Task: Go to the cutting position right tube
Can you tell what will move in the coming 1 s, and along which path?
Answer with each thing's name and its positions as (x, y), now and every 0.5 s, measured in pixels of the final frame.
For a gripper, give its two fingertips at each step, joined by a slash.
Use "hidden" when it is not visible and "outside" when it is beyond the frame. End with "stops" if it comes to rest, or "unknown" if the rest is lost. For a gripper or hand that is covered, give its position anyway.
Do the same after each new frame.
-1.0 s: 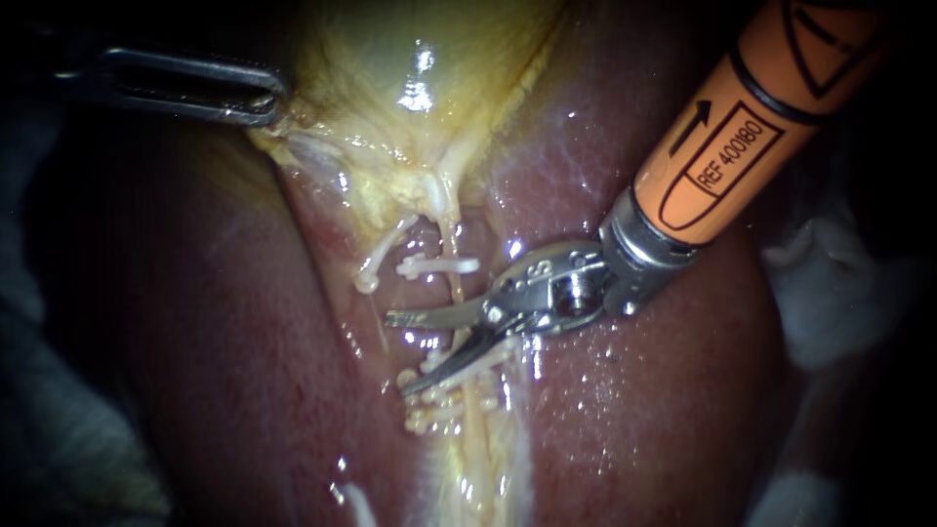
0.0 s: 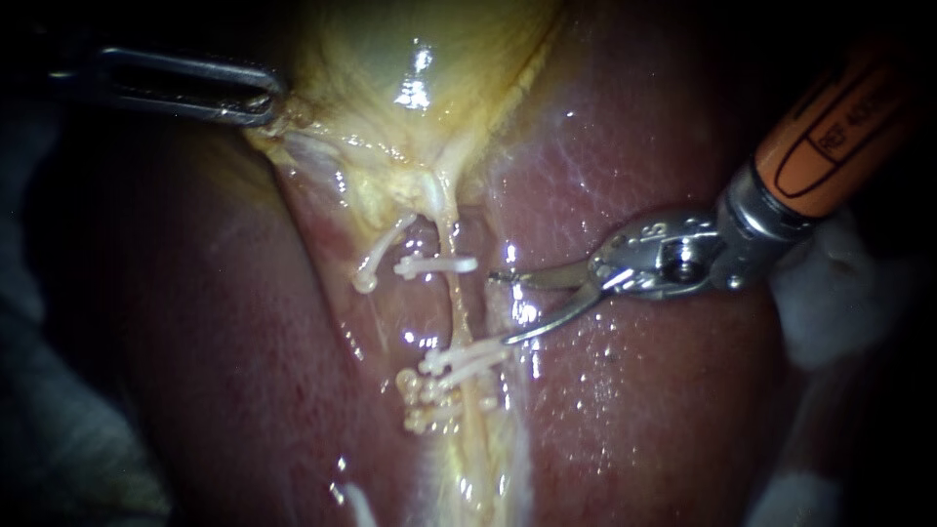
right gripper: (489, 275)/(502, 344) (461, 278)/(470, 340) (395, 296)/(408, 356)

